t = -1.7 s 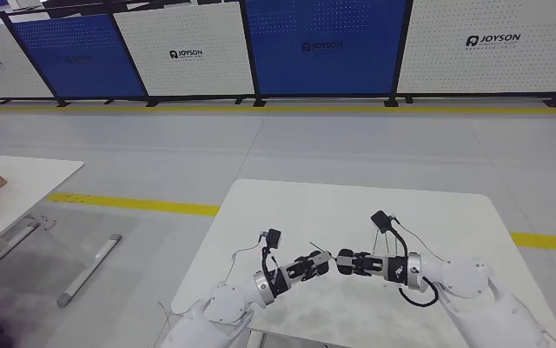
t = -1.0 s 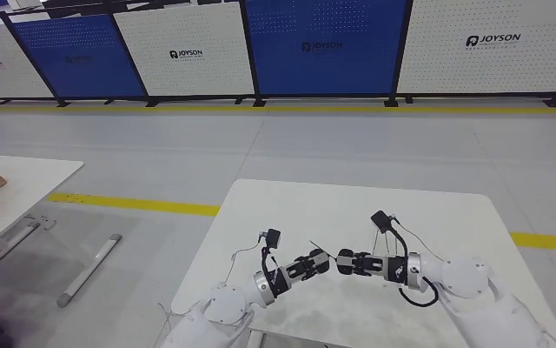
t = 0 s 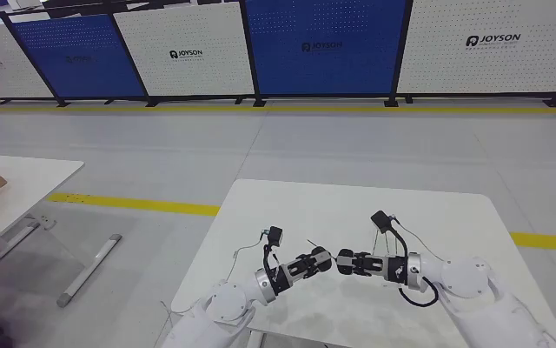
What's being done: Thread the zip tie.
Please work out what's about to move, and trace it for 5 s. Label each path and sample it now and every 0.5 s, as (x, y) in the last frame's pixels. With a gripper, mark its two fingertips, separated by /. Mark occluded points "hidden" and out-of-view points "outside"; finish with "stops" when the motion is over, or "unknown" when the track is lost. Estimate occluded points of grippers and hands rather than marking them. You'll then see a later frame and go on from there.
black zip tie: (323, 251) (323, 251) (323, 251) (322, 250) (323, 251) (322, 251) (314, 244) (314, 243) stops
robot's left gripper: (330, 252)/(331, 251) (331, 253)/(331, 253) (331, 255)/(333, 252) (332, 253)/(332, 253) (330, 252)/(332, 250) (331, 253)/(331, 253) (321, 243)/(321, 243) (319, 241)/(319, 240) (315, 234)/(315, 234) (318, 239)/(318, 239) (317, 239)/(318, 238)
robot's right gripper: (334, 260)/(334, 260) (334, 260)/(334, 260) (334, 260)/(334, 260) (334, 260)/(334, 260) (334, 260)/(334, 260) (334, 260)/(334, 260) (353, 248)/(361, 252) (358, 248)/(365, 252) (358, 248)/(365, 252) (358, 248)/(365, 252) (370, 236)/(391, 244)

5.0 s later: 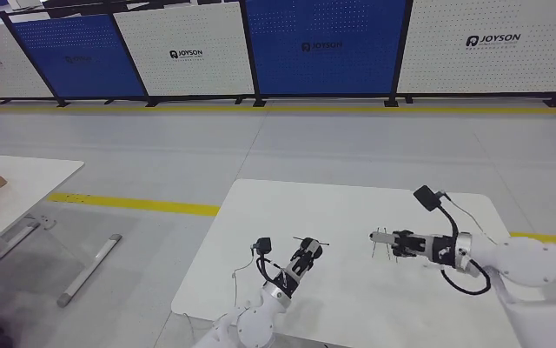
robot's right gripper: (370, 236)/(391, 244) (359, 227)/(394, 239) (357, 227)/(394, 237) (361, 226)/(398, 237) (363, 235)/(404, 242) (361, 235)/(401, 240) (372, 234)/(398, 239) (383, 237)/(395, 240) (373, 235)/(396, 240) (362, 230)/(401, 238) (363, 230)/(404, 239)

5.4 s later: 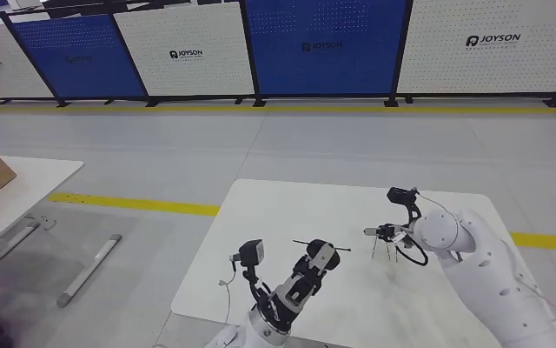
black zip tie: (321, 245) (319, 243) (315, 235) (317, 238) (319, 243) (321, 247) stops
robot's left gripper: (331, 242)/(331, 242) (326, 240)/(326, 240) (324, 229)/(324, 229) (328, 242)/(328, 242) stops
robot's right gripper: (363, 231)/(405, 239) (364, 231)/(406, 239) (362, 233)/(404, 240) (362, 232)/(404, 239) (362, 232)/(404, 239) (374, 235)/(401, 240) (378, 240)/(398, 243) (380, 240)/(394, 242) stops

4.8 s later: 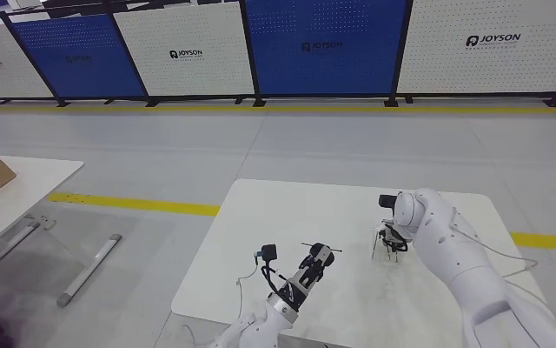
black zip tie: (387, 244) (387, 244) (387, 244) (386, 242) (384, 240) (382, 236) (387, 233) (392, 231) (398, 226) stops
robot's right gripper: (381, 244)/(391, 245) (382, 244)/(391, 246) (386, 246)/(387, 246) (384, 244)/(385, 244) (380, 238)/(381, 238) (382, 236)/(382, 236) (392, 230)/(393, 230) (390, 231)/(391, 231) (399, 220)/(399, 220) stops

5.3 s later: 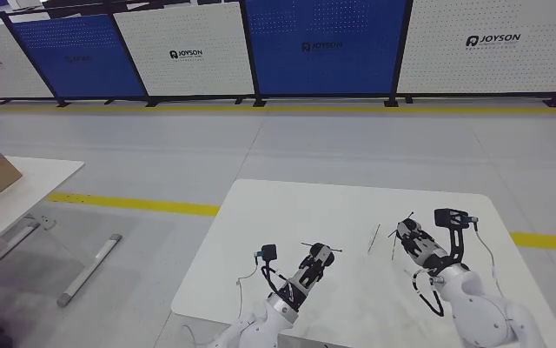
black zip tie: (400, 224) (393, 227) (392, 228) (383, 231) (374, 233) (373, 234) (370, 235) (368, 237) (362, 238) stops
robot's right gripper: (397, 223)/(397, 223) (387, 225)/(388, 225) (387, 225)/(388, 225) (377, 228)/(377, 228) (370, 230)/(370, 230) (368, 232)/(368, 232) (363, 233)/(364, 233) (363, 233)/(364, 233) (358, 234)/(359, 234) (356, 234)/(356, 235) (360, 233)/(361, 233)

